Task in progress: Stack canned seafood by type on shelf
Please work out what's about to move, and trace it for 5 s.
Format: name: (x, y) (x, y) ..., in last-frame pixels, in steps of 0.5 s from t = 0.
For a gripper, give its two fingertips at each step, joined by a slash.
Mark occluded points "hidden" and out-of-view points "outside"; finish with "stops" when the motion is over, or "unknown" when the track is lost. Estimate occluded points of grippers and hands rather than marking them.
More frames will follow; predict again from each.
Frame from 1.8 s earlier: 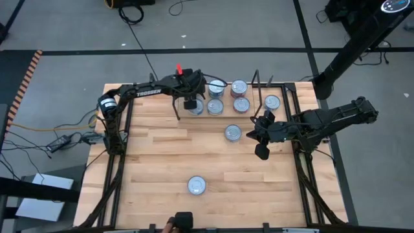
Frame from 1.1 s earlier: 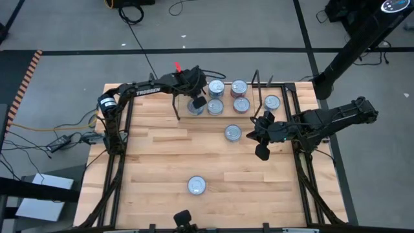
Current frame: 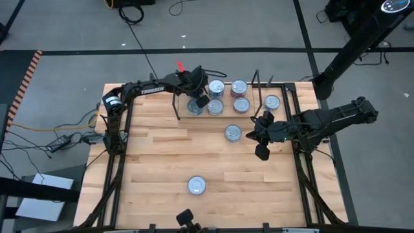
robot's left gripper: (201, 92)/(201, 92) (201, 89)/(201, 89) (214, 93)/(214, 93) (229, 110)/(229, 110) (212, 122)/(212, 122) (199, 137)/(199, 137) (199, 138)/(199, 139) (192, 148)/(192, 148) (184, 159)/(184, 159) (196, 166)/(196, 166) (197, 173)/(197, 173)
robot's right gripper: (247, 137)/(247, 136) (247, 137)/(247, 136) (245, 136)/(246, 135) (233, 143)/(233, 142) (228, 145)/(228, 144) (221, 148)/(221, 148) (237, 148)/(237, 148) (231, 149)/(231, 149) (226, 168)/(226, 168) (223, 176)/(223, 175) (217, 177)/(217, 177)

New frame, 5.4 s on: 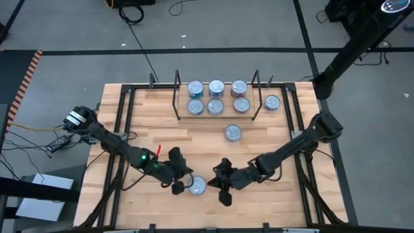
red-labelled seafood can: (197, 185) (197, 185) (197, 185) (203, 177) (208, 172) (210, 169) stops
robot's left gripper: (193, 172)/(193, 172) (187, 171)/(187, 171) (187, 169)/(187, 169) (187, 169)/(187, 169) (190, 161)/(190, 161) (199, 152)/(199, 152) (208, 158)/(208, 158) (209, 160)/(209, 160) (208, 161)/(208, 161) (208, 163)/(208, 163) (208, 165)/(208, 165)
robot's right gripper: (208, 185)/(208, 184) (206, 189)/(207, 189) (203, 183)/(203, 183) (205, 173)/(205, 173) (214, 167)/(214, 167) (218, 182)/(218, 181) (217, 185)/(217, 185) (213, 180)/(213, 179) (210, 178)/(211, 178) (209, 175)/(209, 175) (208, 171)/(208, 171)

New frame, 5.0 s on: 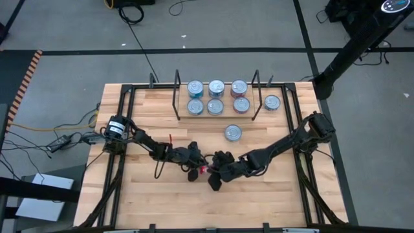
red-labelled seafood can: (207, 168) (207, 168) (206, 168) (207, 167) (207, 165) (207, 163) (208, 162) stops
robot's left gripper: (208, 165)/(208, 165) (208, 166)/(208, 166) (208, 166)/(208, 166) (205, 165)/(205, 165) (202, 158)/(202, 159) (200, 154)/(200, 155) (196, 155)/(196, 155) stops
robot's right gripper: (208, 171)/(208, 171) (207, 170)/(207, 169) (206, 169)/(207, 168) (206, 168)/(206, 167) (205, 165)/(206, 165) (203, 162)/(204, 161) (208, 164)/(211, 159) (214, 165)/(215, 154) (213, 164)/(214, 152) (209, 167)/(209, 154) (211, 167)/(211, 155)

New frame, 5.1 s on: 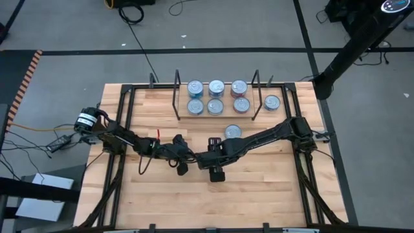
red-labelled seafood can: (210, 159) (215, 147) (220, 135) (235, 102) (240, 103) (242, 103) (241, 100) (241, 100) (241, 101) stops
robot's right gripper: (211, 168)/(211, 156) (211, 167)/(210, 159) (213, 155)/(213, 149) (233, 108)/(236, 102) (239, 108)/(240, 103) (241, 108)/(243, 102) (241, 104)/(243, 98) (241, 104)/(243, 98) (241, 109)/(243, 100) (241, 109)/(243, 99) (244, 110)/(245, 103)

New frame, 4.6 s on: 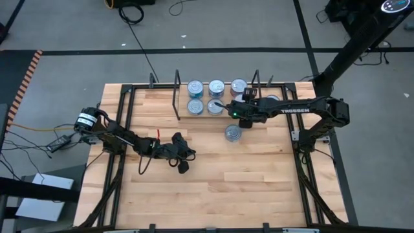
silver-topped seafood can: (272, 103) hidden hidden hidden hidden (272, 103) (272, 103) (272, 103) (272, 103) (272, 106) (273, 112)
robot's left gripper: (196, 152)/(196, 152) (196, 152)/(196, 152) (196, 151)/(196, 151) (201, 146)/(201, 146) (205, 137)/(205, 137) (207, 132)/(207, 132) (207, 119)/(207, 119) (208, 121)/(208, 121) stops
robot's right gripper: (242, 109)/(244, 99) (244, 110)/(245, 104) (233, 118)/(234, 118) (217, 121)/(217, 121) (211, 109)/(211, 108) (244, 91)/(244, 91) (280, 88)/(280, 88) (277, 100)/(277, 100) (280, 102)/(280, 102) (273, 108)/(273, 108) (274, 117)/(274, 117)

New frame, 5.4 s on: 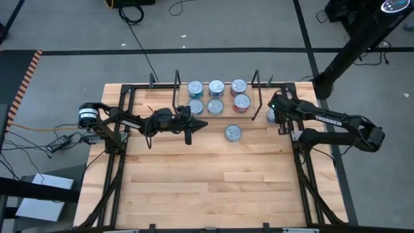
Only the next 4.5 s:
silver-topped seafood can: (274, 116) (272, 116) (272, 126) (270, 133) (267, 141) (261, 146) (254, 151) (247, 155) (245, 156) (226, 157)
robot's left gripper: (208, 124)/(208, 124) (208, 124)/(208, 124) (208, 124)/(208, 124) (208, 125)/(208, 125) (208, 125)/(208, 125) (208, 125)/(208, 125) (208, 126)/(208, 126) (207, 130)/(207, 130) (207, 133)/(207, 133) (204, 142)/(204, 143)
robot's right gripper: (275, 118)/(275, 118) (276, 117)/(276, 117) (277, 126)/(277, 126) (274, 131)/(275, 131) (271, 139)/(272, 139) (261, 147)/(261, 147) (245, 153)/(245, 153) (249, 156)/(249, 156) (255, 157)/(255, 157) (234, 158)/(234, 158)

